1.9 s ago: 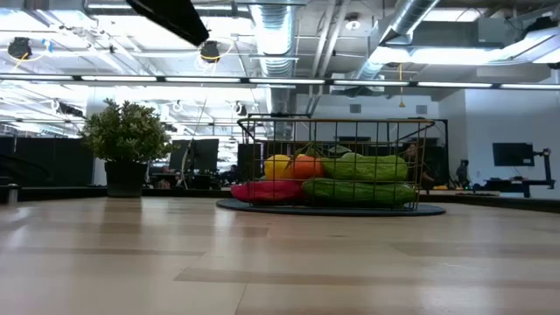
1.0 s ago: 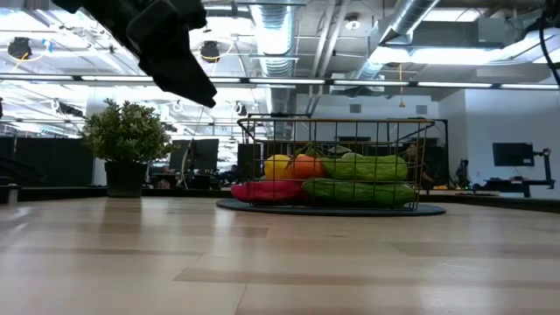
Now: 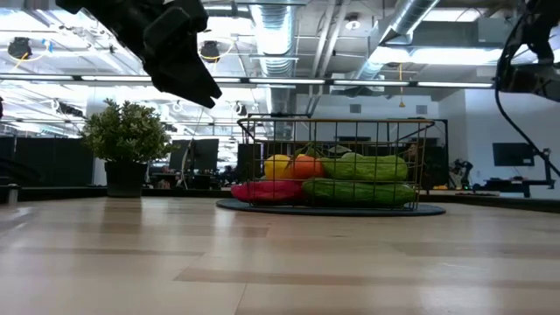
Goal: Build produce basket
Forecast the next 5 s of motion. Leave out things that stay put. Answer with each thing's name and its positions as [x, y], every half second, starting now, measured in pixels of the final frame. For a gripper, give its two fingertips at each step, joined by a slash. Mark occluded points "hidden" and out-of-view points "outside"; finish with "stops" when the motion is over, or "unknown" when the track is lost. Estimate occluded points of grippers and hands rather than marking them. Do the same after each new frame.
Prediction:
robot's left gripper: [214, 106]/[219, 97] [204, 115]/[203, 109] [204, 103]/[186, 83] [211, 85]/[190, 65] [215, 62]/[196, 43] [182, 60]/[155, 41] [166, 58]/[139, 40] [166, 62]/[139, 47] [162, 73]/[135, 60] [162, 58]/[134, 45] [150, 66]/[119, 51]
robot's right gripper: outside outside outside outside outside outside outside [474, 20]/[469, 24] [463, 38]/[459, 42] stops

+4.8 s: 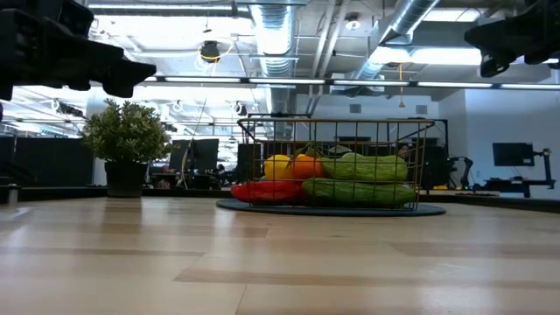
robot's left gripper: [154, 67]/[123, 53] [152, 73]/[124, 56] [152, 77]/[127, 54] [153, 69]/[128, 49] [155, 77]/[135, 50] [155, 78]/[137, 50] [155, 75]/[136, 49] [147, 64]/[146, 63] stops
robot's right gripper: [465, 37]/[461, 40] [465, 38]/[460, 41] [463, 39]/[459, 42] [457, 53]/[455, 56] [451, 59]/[451, 59] [449, 61]/[449, 61] [448, 62]/[448, 62] [458, 50]/[458, 50] [460, 60]/[460, 60] [462, 41]/[462, 41] [457, 69]/[457, 69]

